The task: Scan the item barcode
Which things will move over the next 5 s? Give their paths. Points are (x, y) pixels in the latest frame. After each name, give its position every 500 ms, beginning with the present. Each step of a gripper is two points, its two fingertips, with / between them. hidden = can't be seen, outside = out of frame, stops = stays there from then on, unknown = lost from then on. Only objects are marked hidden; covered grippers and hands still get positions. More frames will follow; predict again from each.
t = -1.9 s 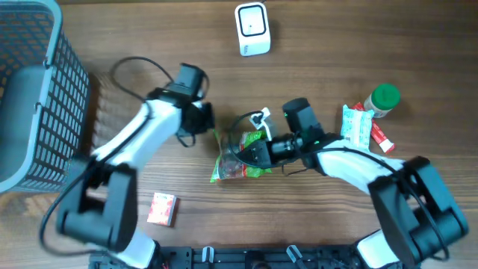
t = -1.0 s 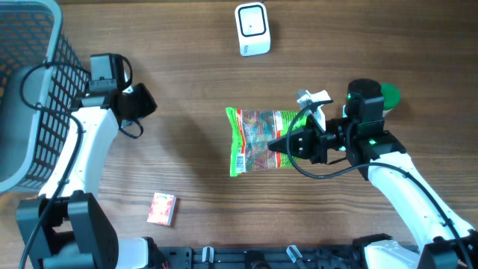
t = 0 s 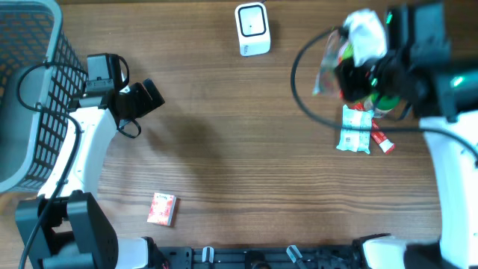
green snack bag: (336, 67) (300, 40) (265, 14) (248, 7) hidden hidden hidden (345, 131) stops
robot's right gripper: (336, 71)/(337, 70) (281, 36)/(282, 35) outside (242, 4)/(242, 3) (247, 7)/(247, 6) (269, 13)/(269, 12) (312, 91)/(313, 91) (331, 138)/(364, 135) (341, 105)/(381, 103) (283, 97)/(307, 101) (199, 150)/(222, 144)

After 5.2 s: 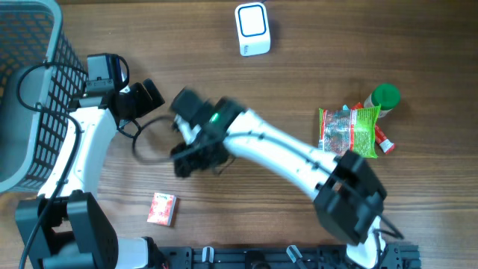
small red tissue pack: (162, 209) (162, 209) (162, 209) (165, 206) (180, 188) (206, 157) (233, 126) (241, 122) (244, 124) hidden hidden
robot's right gripper: (177, 175)/(200, 166) (153, 201)/(176, 188) (153, 210)/(173, 197) (159, 213)/(177, 200) (183, 184)/(198, 177) (224, 132)/(239, 126) (229, 111)/(239, 108) (228, 116)/(228, 116) (240, 127)/(240, 127) (232, 121)/(243, 119) (228, 120)/(237, 117)

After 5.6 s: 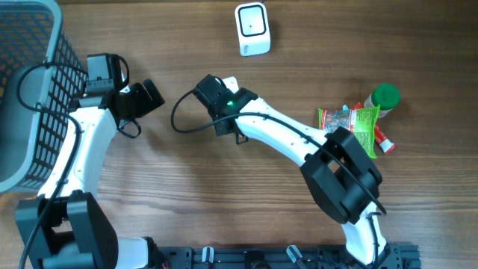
robot's right gripper: (231, 120)/(239, 117) (235, 122)/(243, 120) (235, 125)/(246, 121) (235, 126)/(250, 121) (236, 126)/(249, 120) (237, 123)/(250, 116) (245, 117)/(257, 113) (261, 110)/(272, 109) (255, 123)/(265, 122) (255, 124)/(256, 124) (254, 125)/(258, 124)

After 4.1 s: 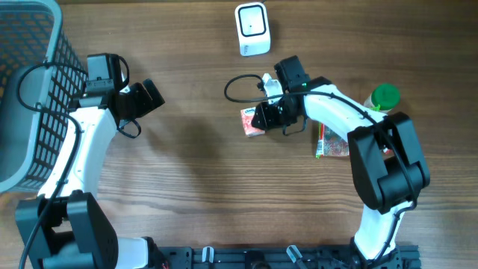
small red tissue pack: (252, 122) (250, 122) (249, 122) (247, 122) (246, 118) (257, 102) (275, 95) (290, 100) (306, 102) stops
robot's right gripper: (253, 124)/(263, 123) (255, 124)/(256, 124) (254, 125)/(257, 124) (248, 124)/(256, 124) (252, 124)/(253, 124) (269, 101)/(269, 101) (280, 102)/(280, 102) (302, 107)/(302, 106) (309, 111)/(309, 111) (310, 103)/(310, 103) (325, 106)/(326, 106)

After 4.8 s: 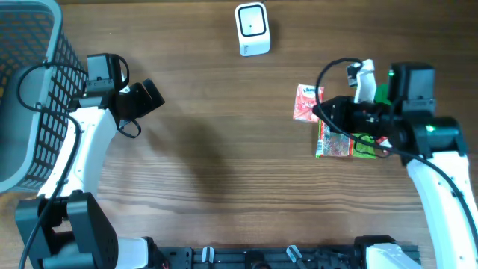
small red tissue pack: (308, 103) hidden hidden hidden hidden hidden hidden hidden (309, 62) (320, 112) (313, 132)
robot's right gripper: (315, 110)/(316, 110) (345, 75)/(346, 75) (296, 26)/(297, 26) (266, 14)/(267, 13) (260, 18)/(260, 18) (261, 22)/(262, 21) (261, 20)/(262, 19) (280, 7)/(280, 7) (316, 60)/(317, 59) (322, 109)/(324, 109) (306, 127)/(329, 125)

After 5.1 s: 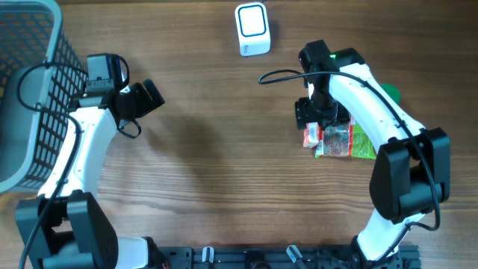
robot's right gripper: (304, 128)/(332, 124) (292, 111)/(327, 109) (277, 58)/(312, 56) (278, 52)/(314, 50) (306, 16)/(354, 13) (358, 36)/(418, 29) (399, 111)/(458, 109) (390, 141)/(442, 133) (367, 135)/(413, 130) (338, 139)/(377, 137) (335, 141)/(376, 135)

